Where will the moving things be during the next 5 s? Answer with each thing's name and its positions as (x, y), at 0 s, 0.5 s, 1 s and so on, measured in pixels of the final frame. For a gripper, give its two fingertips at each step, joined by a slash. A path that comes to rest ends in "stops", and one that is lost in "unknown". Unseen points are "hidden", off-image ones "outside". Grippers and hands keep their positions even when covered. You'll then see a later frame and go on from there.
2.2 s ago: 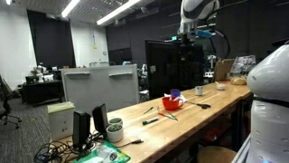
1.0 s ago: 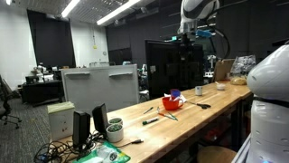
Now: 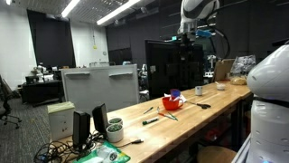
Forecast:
gripper: (189, 63)/(183, 65) (191, 64)/(185, 66) (200, 69)/(193, 71) (202, 69)/(194, 72) (202, 71)/(195, 73) (204, 74)/(196, 77) (205, 77)/(197, 79) (206, 79)/(198, 81) (208, 80)/(201, 82) (208, 80)/(200, 82) (208, 82)/(201, 85)

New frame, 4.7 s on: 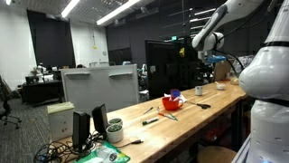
gripper: (208, 81)/(200, 83) (209, 85)/(201, 87) (207, 89)/(201, 91) (208, 91)/(202, 94) (208, 94)/(202, 98) (208, 96)/(201, 100) (208, 98)/(201, 101) (208, 98)/(201, 101) (209, 100)/(201, 103) (210, 102)/(202, 105) (210, 103)/(203, 106)

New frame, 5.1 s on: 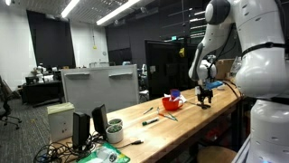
gripper: (210, 103)/(203, 106) (208, 105)/(204, 107) (208, 105)/(204, 107) (208, 105)/(204, 107) (208, 105)/(204, 107) (208, 105)/(204, 107) (207, 105)/(203, 107) (206, 104)/(202, 107) (205, 103)/(201, 107) (204, 104)/(200, 106) (203, 105)/(200, 106)

